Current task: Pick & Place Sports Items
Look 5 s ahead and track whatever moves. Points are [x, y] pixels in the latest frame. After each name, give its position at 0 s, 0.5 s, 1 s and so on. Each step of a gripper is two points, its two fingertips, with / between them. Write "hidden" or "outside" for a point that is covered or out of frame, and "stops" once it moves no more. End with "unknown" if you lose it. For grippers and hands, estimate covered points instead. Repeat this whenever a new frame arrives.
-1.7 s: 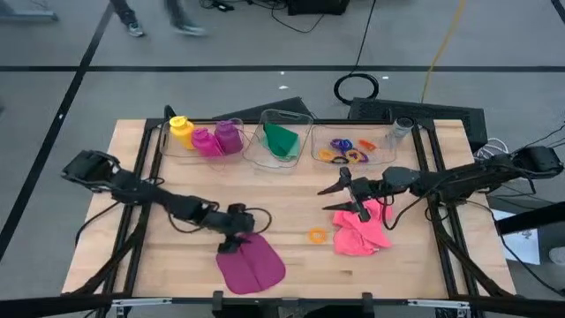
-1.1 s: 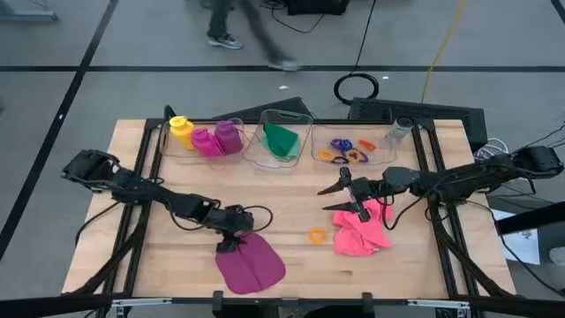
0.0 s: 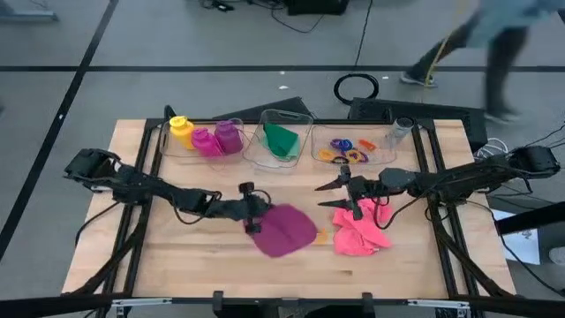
purple cloth: [282, 231] [287, 224] [289, 220] [289, 220] [289, 218] [286, 216] [278, 220] [273, 227] [270, 233] stops
left gripper: [271, 216]/[270, 218] [276, 214]/[275, 217] [279, 213]/[278, 215] [279, 211]/[278, 214] [279, 209]/[278, 212] [277, 206]/[276, 209] [268, 205]/[268, 208] [261, 210]/[260, 212] [259, 218]/[258, 220] [257, 217]/[256, 225] [259, 214]/[256, 228]
right gripper: [314, 190]/[317, 204] [309, 193]/[309, 206] [306, 195]/[305, 207] [308, 198]/[306, 210] [307, 201]/[305, 211] [299, 207]/[296, 212] [290, 216]/[288, 218] [285, 223]/[285, 226] [280, 230]/[280, 232] [278, 231]/[278, 233] [279, 233]/[279, 238]

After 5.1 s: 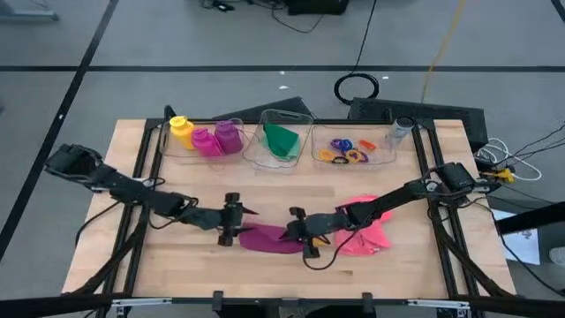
purple cloth: [271, 238] [272, 238] [273, 238] [275, 239] [276, 239] [276, 239] [276, 239] [276, 239] [275, 238] [257, 224] [256, 226]
left gripper: [260, 214]/[256, 229] [263, 220]/[258, 235] [267, 224]/[261, 239] [272, 226]/[264, 241] [276, 229]/[267, 244] [280, 230]/[270, 246] [284, 230]/[272, 247] [281, 233]/[273, 245] [275, 236]/[273, 240] [260, 223]/[257, 227] [259, 223]/[256, 227]
right gripper: [280, 234]/[279, 239] [275, 237]/[281, 249] [281, 231]/[288, 245] [290, 223]/[296, 238] [298, 215]/[304, 230] [309, 211]/[313, 227] [319, 208]/[322, 224] stops

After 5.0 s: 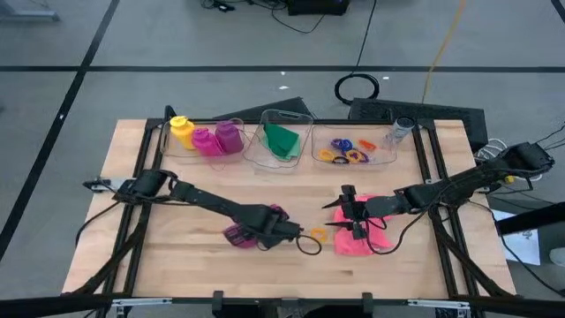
purple cloth: [256, 226] [257, 220] [258, 214] [258, 190] [274, 144] [282, 135] [283, 143] [283, 148] stops
left gripper: [259, 223]/[256, 227] [257, 218]/[255, 221] [256, 213]/[253, 216] [254, 190]/[252, 193] [271, 138]/[269, 140] [279, 128]/[277, 131] [281, 136]/[279, 139] [283, 142]/[281, 145] [284, 143]/[282, 145] [285, 137]/[282, 140] [285, 134]/[278, 140]

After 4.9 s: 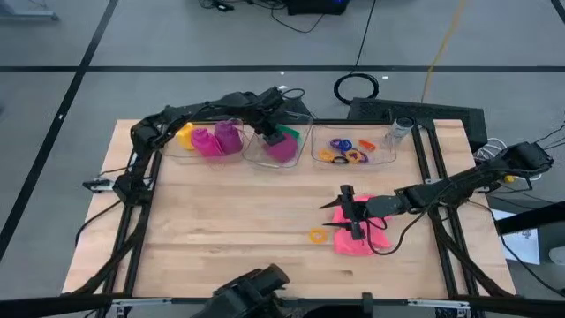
orange hair tie: [318, 236] [318, 236] [318, 236] [318, 236] [318, 236] [318, 236] [318, 236] [318, 235] [316, 227] [312, 206] [331, 156]
left gripper: [286, 136]/[279, 141] [282, 125]/[273, 135] [278, 115]/[267, 128] [248, 140]/[246, 155] [266, 198]/[260, 212] [259, 227]/[253, 242] [257, 233]/[251, 248] stops
right gripper: [319, 208]/[322, 224] [319, 208]/[322, 224] [319, 208]/[322, 224] [319, 208]/[322, 224] [319, 208]/[322, 224] [314, 214]/[317, 231] [307, 220]/[312, 235] [311, 225]/[313, 233] [313, 220]/[314, 223] [310, 199]/[310, 202] [331, 151]/[330, 153]

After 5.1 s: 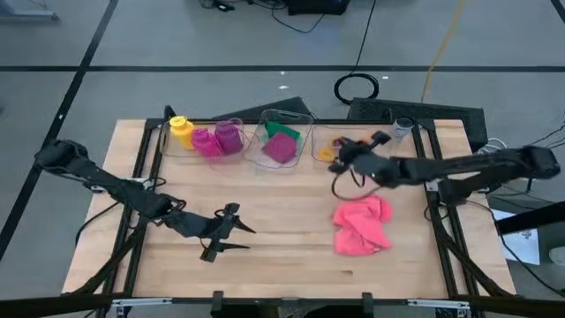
orange hair tie: [336, 144] [343, 152] stops
left gripper: [256, 233]/[251, 248] [255, 232]/[250, 247] [255, 232]/[250, 247] [256, 232]/[250, 246] [256, 231]/[250, 246] [257, 231]/[251, 246] [257, 231]/[252, 245] [270, 229]/[266, 244] [285, 228]/[281, 242] stops
right gripper: [336, 140]/[335, 142] [343, 149]/[343, 152] [340, 156]/[341, 162] [337, 163]/[340, 173] [334, 170]/[339, 183] [337, 202]/[349, 215] [331, 196]/[338, 211] [328, 190]/[332, 205] stops

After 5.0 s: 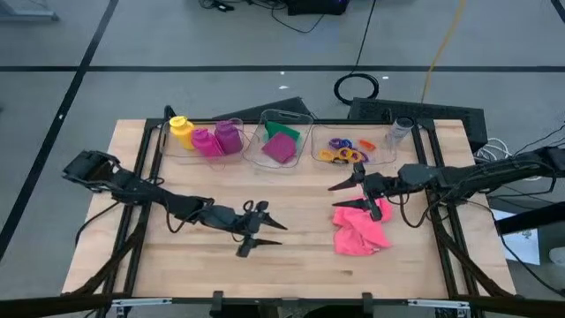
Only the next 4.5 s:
pink towel: [362, 226] [362, 226] [362, 226] [362, 226] [362, 226] [362, 226] [362, 226] [363, 221] [364, 216] [349, 223]
right gripper: [328, 190]/[332, 205] [332, 204]/[338, 220] [340, 213]/[344, 228] [348, 222]/[350, 237] [355, 228]/[355, 242] [358, 230]/[358, 240] [362, 230]/[362, 233] [361, 224]/[361, 228] [360, 219]/[360, 222] [347, 224]/[347, 227]

